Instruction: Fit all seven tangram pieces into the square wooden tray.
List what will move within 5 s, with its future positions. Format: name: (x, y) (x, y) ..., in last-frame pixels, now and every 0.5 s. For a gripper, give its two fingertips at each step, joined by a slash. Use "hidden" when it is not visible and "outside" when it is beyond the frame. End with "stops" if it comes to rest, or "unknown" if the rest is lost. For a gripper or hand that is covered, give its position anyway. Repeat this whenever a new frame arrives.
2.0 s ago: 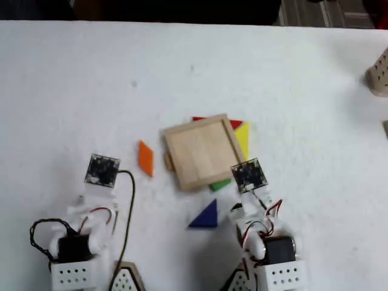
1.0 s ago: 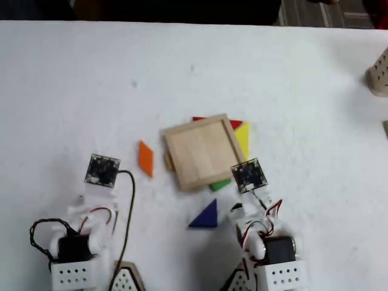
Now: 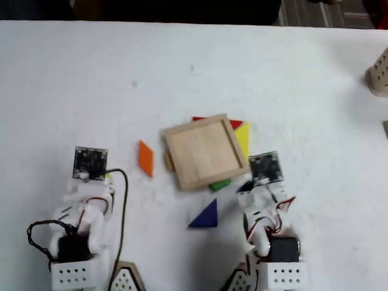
square wooden tray: (206, 152) (206, 152) (206, 152) (214, 150) (227, 147) (225, 148) (219, 149) (213, 157) (156, 138) (99, 147) (75, 153)
left gripper: (93, 174)/(109, 176) (119, 165)/(137, 166) (144, 156)/(164, 156) (163, 152)/(185, 152) (178, 153)/(201, 154) (186, 155)/(206, 158) (192, 156)/(201, 158) (184, 155)/(192, 157) (124, 147)/(132, 147) (72, 164)/(81, 161) (53, 173)/(61, 169)
right gripper: (249, 184)/(261, 179) (250, 183)/(263, 179) (252, 183)/(265, 179) (252, 182)/(266, 179) (252, 182)/(266, 179) (252, 182)/(266, 179) (252, 182)/(266, 179) (252, 182)/(266, 179) (252, 182)/(266, 179) (249, 174)/(264, 173) (225, 163)/(244, 160)

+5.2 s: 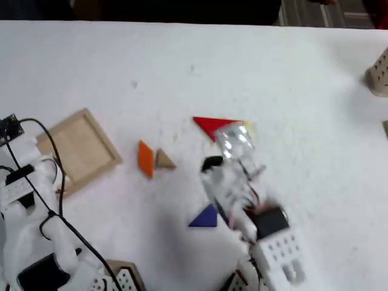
square wooden tray: (75, 153) (92, 160) (110, 165) (128, 170) (141, 172) (150, 171) (151, 170) (158, 165) (164, 160) (208, 160) (308, 164)
orange parallelogram: (145, 159) hidden hidden (186, 172) hidden hidden hidden hidden hidden hidden (198, 162)
small tan triangle: (164, 161) hidden hidden (198, 173) hidden hidden hidden hidden hidden (208, 175) (208, 175)
left gripper: (52, 173)/(60, 169) (64, 173)/(72, 171) (80, 173)/(88, 173) (99, 174)/(107, 175) (104, 174)/(119, 175) (99, 173)/(122, 174) (94, 173)/(118, 172) (89, 173)/(114, 171) (84, 172)/(109, 169) stops
right gripper: (210, 159)/(232, 153) (146, 167)/(165, 159) (136, 167)/(154, 159) (164, 161)/(180, 154) (168, 166)/(188, 158) (162, 175)/(183, 166) (169, 175)/(186, 167) (179, 169)/(193, 163) (188, 163)/(200, 158) (233, 161)/(244, 159) (333, 165)/(344, 167)

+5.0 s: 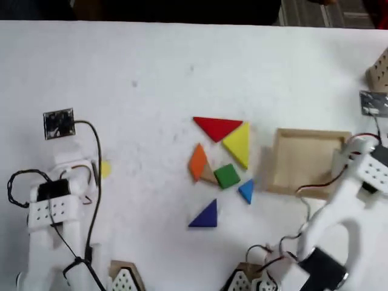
square wooden tray: (308, 164) (291, 189) (246, 189) (215, 186) (206, 188) stops
large red triangle: (217, 127) (217, 127) (212, 118) (210, 113) stops
large yellow triangle: (239, 144) (239, 144) (218, 138) (206, 134) stops
orange parallelogram: (198, 162) (198, 162) (188, 155) (174, 146) (169, 143) stops
green square: (227, 176) (227, 176) (200, 169) (171, 163) (162, 161) stops
small light blue triangle: (247, 190) (247, 190) (207, 186) (175, 182) (166, 183) stops
small tan triangle: (208, 175) (208, 175) (190, 182) (165, 189) (155, 191) (155, 191) (155, 191) (155, 191) hidden (155, 191) (154, 188)
dark purple triangle: (207, 217) (207, 217) (192, 217) (175, 223) (172, 229) (172, 231) (172, 231) (172, 231) (172, 231) hidden hidden
left gripper: (82, 172)/(109, 169) (82, 172)/(109, 169) (82, 173)/(109, 169) (83, 173)/(110, 170) (85, 173)/(113, 171) (109, 188)/(130, 195) (162, 227)/(166, 252) (165, 227)/(168, 247) (153, 212)/(163, 224) (167, 230)/(176, 245) (158, 219)/(167, 234)
right gripper: (333, 165)/(344, 167) (317, 190)/(328, 192) (270, 189)/(280, 189) (238, 188)/(253, 187) (238, 186)/(259, 185) (253, 185)/(276, 185) (264, 185)/(285, 188) (266, 185)/(287, 188) (268, 184)/(290, 188) stops

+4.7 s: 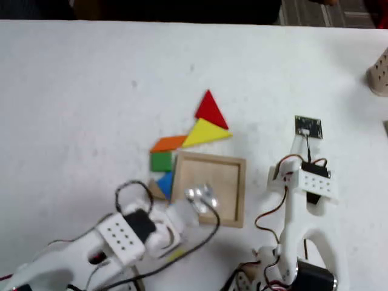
small tan triangle: (155, 191) (153, 186) (152, 184) (152, 183) hidden hidden (147, 168) (145, 161) stops
dark purple triangle: hidden hidden (141, 188) (142, 192) (143, 193) (141, 190) (127, 172) (115, 162) stops
left gripper: (172, 236)/(181, 253) (149, 207)/(158, 221) (131, 187)/(142, 200) (134, 188)/(143, 204) (140, 189)/(148, 204) (141, 186)/(148, 199) (124, 167)/(130, 176) (113, 157)/(119, 165) (113, 157)/(121, 166) (114, 157)/(124, 166) (115, 158)/(127, 166)

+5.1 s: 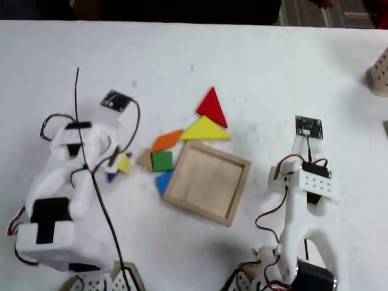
dark purple triangle: (117, 165) (119, 165) (116, 166) (121, 160) (162, 160) (205, 168) (209, 169) (209, 169) (208, 169) (207, 166) (203, 162)
left gripper: (115, 158)/(128, 166) (118, 157)/(128, 164) (115, 156)/(126, 162) (120, 152)/(133, 152) (163, 151)/(175, 155) (206, 158)/(218, 165) (191, 158)/(212, 167) (129, 161)/(152, 164) (64, 163)/(78, 157) (59, 161)/(71, 154) (57, 161)/(69, 153)
right gripper: (269, 182)/(291, 187) (270, 182)/(291, 187) (271, 182)/(293, 187) (275, 182)/(296, 187) (303, 189)/(321, 197) (343, 212)/(355, 226) (343, 213)/(355, 227) (287, 186)/(306, 189) (225, 179)/(242, 174) (201, 178)/(217, 172) (196, 172)/(210, 166)

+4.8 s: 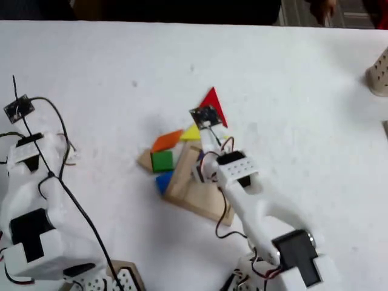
small tan triangle: (145, 161) (145, 161) (145, 161) (145, 161) (145, 161) (145, 161) (145, 161) (141, 163) (137, 165) stops
dark purple triangle: (206, 163) (200, 160) (195, 157) stops
left gripper: (57, 161)/(69, 153) (57, 161)/(69, 153) (57, 161)/(69, 153) (62, 159)/(74, 152) (79, 156)/(92, 152) (127, 154)/(142, 152) (139, 157)/(157, 152) (134, 158)/(151, 154) (129, 158)/(145, 155) (133, 157)/(145, 156) (135, 156)/(146, 156)
right gripper: (196, 174)/(211, 167) (195, 169)/(209, 163) (194, 164)/(208, 158) (200, 165)/(214, 160) (209, 168)/(223, 163) (213, 167)/(228, 162) stops

